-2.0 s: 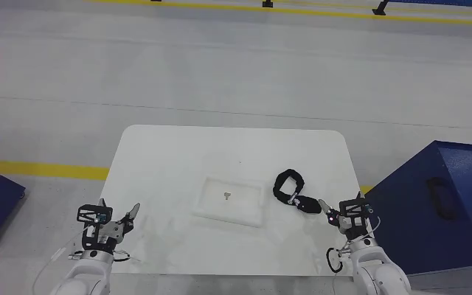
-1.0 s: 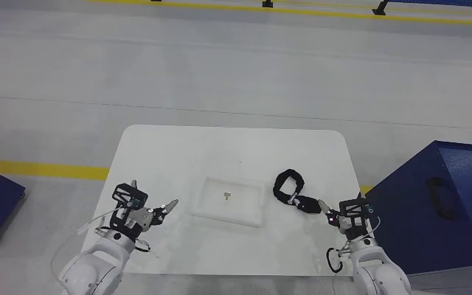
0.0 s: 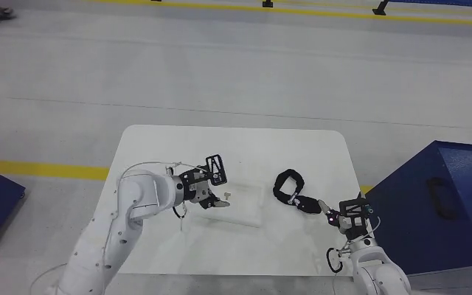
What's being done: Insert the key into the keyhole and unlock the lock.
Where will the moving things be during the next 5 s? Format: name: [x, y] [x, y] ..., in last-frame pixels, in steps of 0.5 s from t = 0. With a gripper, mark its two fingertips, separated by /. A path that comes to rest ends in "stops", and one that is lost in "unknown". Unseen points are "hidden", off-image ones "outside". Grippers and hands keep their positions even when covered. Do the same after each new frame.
small metal key: [227, 195] [227, 195] hidden hidden hidden hidden hidden [246, 169] [256, 164] [257, 164] [250, 159]
robot's left gripper: [217, 161]/[229, 207] [239, 159]/[244, 201] [235, 178]/[247, 211] [225, 184]/[232, 203] [228, 190]/[231, 200] [229, 197]/[229, 197] [228, 191]/[228, 192] [227, 181]/[227, 181] [256, 164]/[256, 165] [256, 156]/[257, 156] [244, 157]/[244, 158]

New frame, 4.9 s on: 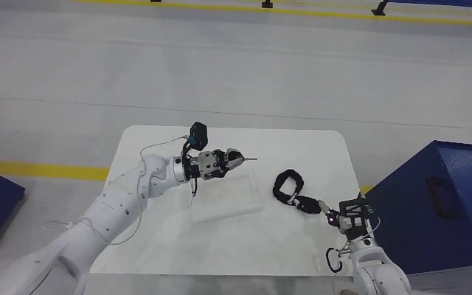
black fabric-covered chain lock: [295, 193] [295, 193] [295, 193] [295, 193] [295, 193] [293, 194] [289, 196] [280, 195] [277, 195] [283, 183] [306, 172]
robot's right gripper: [317, 202]/[360, 194] [304, 198]/[330, 188] [295, 203]/[317, 202] [288, 180]/[319, 198] [283, 187]/[305, 200] [283, 188]/[298, 197] [288, 196]/[288, 197] [284, 190]/[285, 191] [283, 188]/[284, 189] [286, 180]/[286, 181] [314, 156]/[314, 157]

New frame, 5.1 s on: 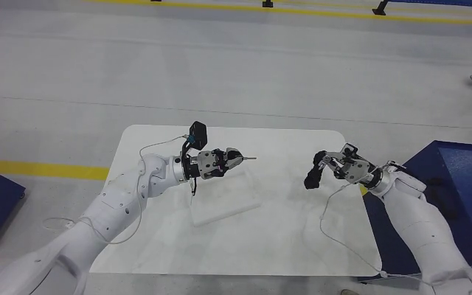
small metal key: [249, 159] [249, 159] [274, 168] [282, 173] [290, 177] [298, 182] stops
black fabric-covered chain lock: [316, 170] [319, 167] [310, 175] [308, 177] [306, 180] [303, 183] [305, 178] [302, 180] stops
robot's left gripper: [244, 157]/[244, 158] [244, 157]/[244, 158] [272, 168]/[272, 169] [273, 169]/[273, 170] [287, 173]/[287, 174] [296, 183]/[296, 183] [297, 181]/[297, 181] [296, 179]/[296, 179] [293, 180]/[293, 180] [294, 181]/[293, 181] [297, 182]/[297, 183]
robot's right gripper: [323, 154]/[323, 155] [333, 152]/[333, 153] [321, 153]/[321, 154] [322, 153]/[321, 154] [313, 163]/[312, 164] [310, 168]/[309, 169] [313, 161]/[312, 161] [311, 163]/[310, 164] [308, 163]/[308, 164] stops

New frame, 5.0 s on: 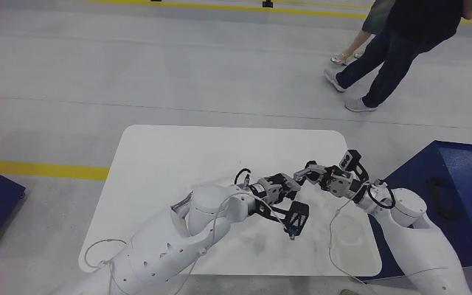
small metal key: [296, 180] [296, 181] [296, 183] [296, 183] [296, 184] [296, 183] [296, 180] [296, 168] [298, 160] stops
robot's left gripper: [297, 182]/[297, 183] [298, 183]/[298, 184] [300, 187]/[299, 187] [299, 186]/[299, 187] [298, 186]/[298, 187] [298, 187]/[298, 188] [299, 169]/[292, 198] [283, 146]/[284, 191] [276, 142]/[283, 158] [297, 157]/[297, 157] [301, 159]/[301, 160]
robot's right gripper: [306, 166]/[306, 167] [308, 168]/[308, 169] [307, 169]/[306, 170] [306, 170]/[306, 171] [306, 171]/[305, 172] [305, 172]/[304, 173] [304, 171]/[304, 172] [305, 167]/[305, 168] [311, 156]/[310, 156] [310, 161]/[310, 161] [311, 162]/[311, 163]

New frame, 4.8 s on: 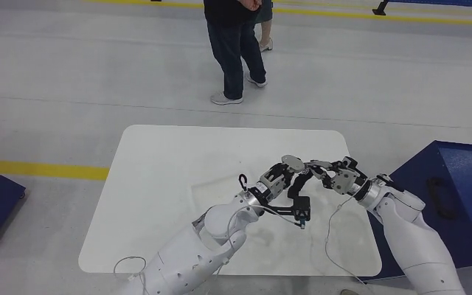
small metal key: [301, 163] [297, 156] [294, 151] [299, 155] [307, 161] [306, 162] [306, 162] [306, 160] [306, 160] [307, 160] [307, 164]
black fabric-covered chain lock: [300, 181] [301, 180] [302, 180] [310, 180] [323, 179] [323, 177] [322, 175] [322, 174] [322, 175] [324, 175] [323, 178]
robot's left gripper: [301, 159]/[301, 159] [297, 153]/[297, 153] [291, 145]/[296, 160] [284, 140]/[295, 171] [284, 140]/[295, 171] [284, 140]/[295, 171] [284, 140]/[295, 171] [298, 158]/[302, 193] [286, 155]/[311, 194] [296, 170]/[325, 211] [305, 168]/[332, 203]
robot's right gripper: [311, 162]/[310, 163] [312, 161]/[312, 162] [313, 160]/[312, 161] [319, 160]/[319, 161] [335, 168]/[335, 168] [327, 168]/[326, 168] [333, 161]/[333, 161] [332, 163]/[332, 164] [336, 160]/[335, 160] [338, 160]/[337, 161] [338, 164]/[337, 165]

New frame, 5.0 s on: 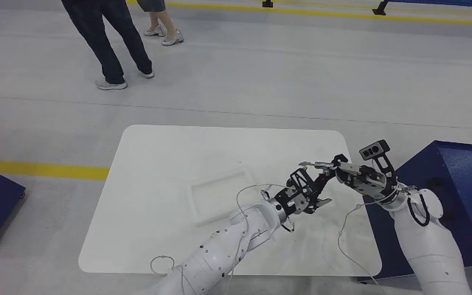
small metal key: [307, 164] [308, 160] [328, 139] [326, 143] [324, 144] [318, 135] [312, 137] [317, 144] [319, 147] [315, 145] [316, 143]
black fabric-covered chain lock: [323, 178] [322, 173] [307, 164] [305, 165] [303, 164] [298, 159] [293, 160] [298, 166] [299, 169] stops
robot's left gripper: [305, 168]/[332, 203] [321, 175]/[321, 175] [311, 154]/[311, 154] [312, 153]/[312, 154] [305, 146]/[305, 147] [304, 142]/[305, 143] [295, 143]/[296, 143] [299, 149]/[300, 149] [300, 153]/[300, 153] [299, 155]/[300, 155] [302, 157]/[303, 157]
robot's right gripper: [338, 164]/[337, 165] [339, 161]/[338, 162] [355, 144]/[333, 160] [367, 141]/[331, 167] [368, 131]/[331, 162] [361, 133]/[329, 171] [343, 172]/[328, 166] [310, 185]/[313, 165] [296, 175]/[300, 165] [299, 171]/[302, 164] [303, 164]/[303, 164]

